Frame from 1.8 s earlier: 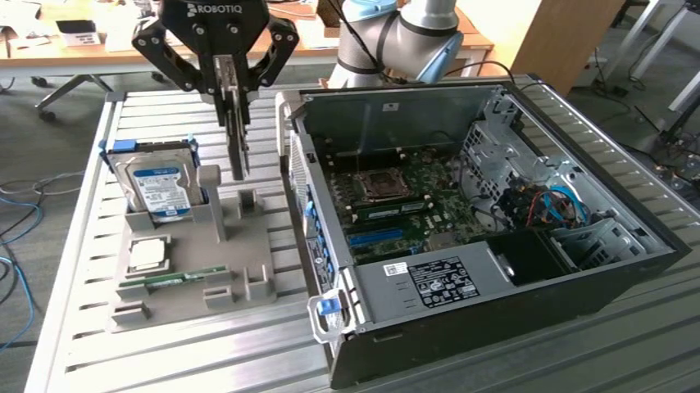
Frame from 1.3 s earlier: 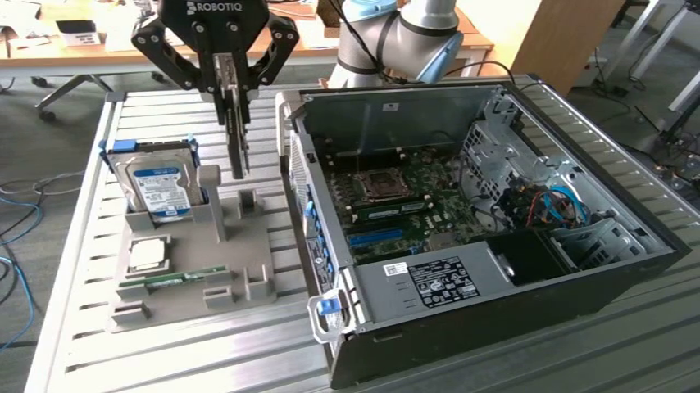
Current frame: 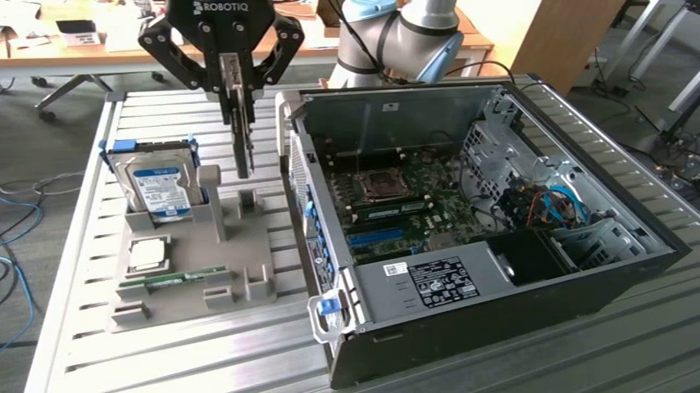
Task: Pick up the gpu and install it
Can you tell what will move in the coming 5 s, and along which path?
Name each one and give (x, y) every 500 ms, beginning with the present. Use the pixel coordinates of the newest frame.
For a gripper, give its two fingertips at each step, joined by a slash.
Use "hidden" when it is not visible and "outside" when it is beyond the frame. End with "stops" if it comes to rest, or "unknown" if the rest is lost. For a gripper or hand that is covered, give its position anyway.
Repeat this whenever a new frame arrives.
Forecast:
graphics card: (240, 122) (246, 122) (252, 121) (259, 121) (265, 121) (271, 120) (277, 119) (282, 119) (288, 119) (292, 118) (297, 118)
gripper: (248, 120)/(231, 121) (253, 120)/(236, 121) (259, 119)/(243, 120) (266, 119)/(249, 120) (272, 118)/(255, 119) (277, 117)/(261, 119) (283, 117)/(266, 118) (287, 117)/(271, 118) (292, 116)/(276, 117) (296, 116)/(280, 117) (301, 115)/(285, 117)

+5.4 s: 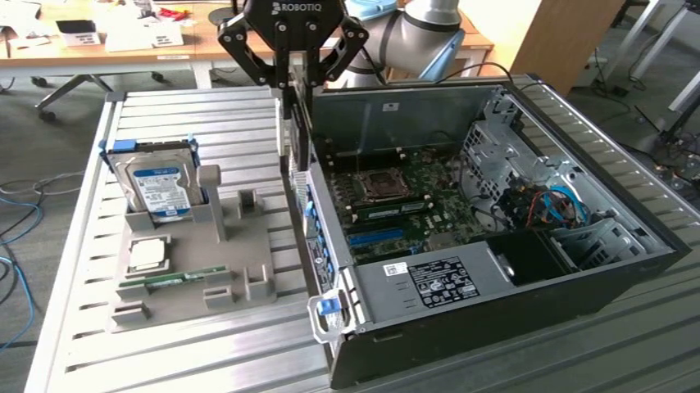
graphics card: (300, 118) (305, 117) (311, 117) (318, 116) (325, 115) (332, 115) (341, 114) (349, 113) (358, 113) (367, 112) (375, 111)
gripper: (304, 115)/(289, 116) (309, 115)/(293, 116) (314, 114)/(299, 115) (320, 114)/(305, 115) (327, 113)/(311, 114) (334, 112)/(319, 113) (342, 112)/(328, 113) (351, 111)/(337, 112) (360, 110)/(346, 111) (370, 109)/(355, 110) (378, 109)/(364, 110)

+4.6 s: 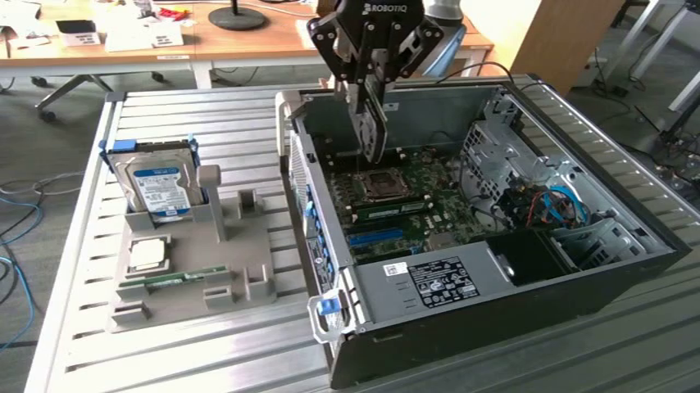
graphics card: (369, 111) (377, 111) (386, 110) (394, 109) (403, 108) (412, 107) (420, 106) (427, 105) (435, 104) (443, 103) (451, 102)
gripper: (371, 109)/(357, 110) (380, 108)/(366, 109) (389, 108)/(375, 109) (398, 107)/(384, 108) (407, 106)/(393, 107) (415, 106)/(402, 106) (424, 105)/(410, 106) (432, 104)/(419, 105) (440, 103)/(428, 104) (449, 103)/(437, 104) (458, 102)/(446, 103)

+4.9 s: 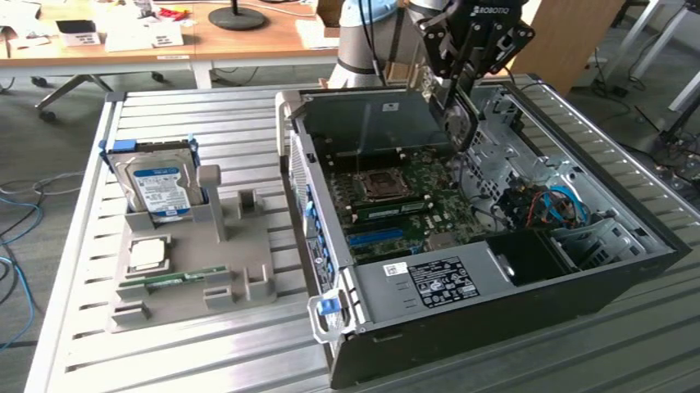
graphics card: (450, 103) (458, 102) (466, 101) (474, 99) (482, 98) (488, 98) (493, 97) (499, 97) (504, 96) (509, 96) (511, 96)
gripper: (456, 102)/(444, 103) (466, 101)/(453, 102) (475, 101)/(463, 101) (483, 100)/(471, 101) (491, 99)/(479, 100) (500, 99)/(488, 99) (509, 98)/(497, 99) (517, 97)/(506, 98) stops

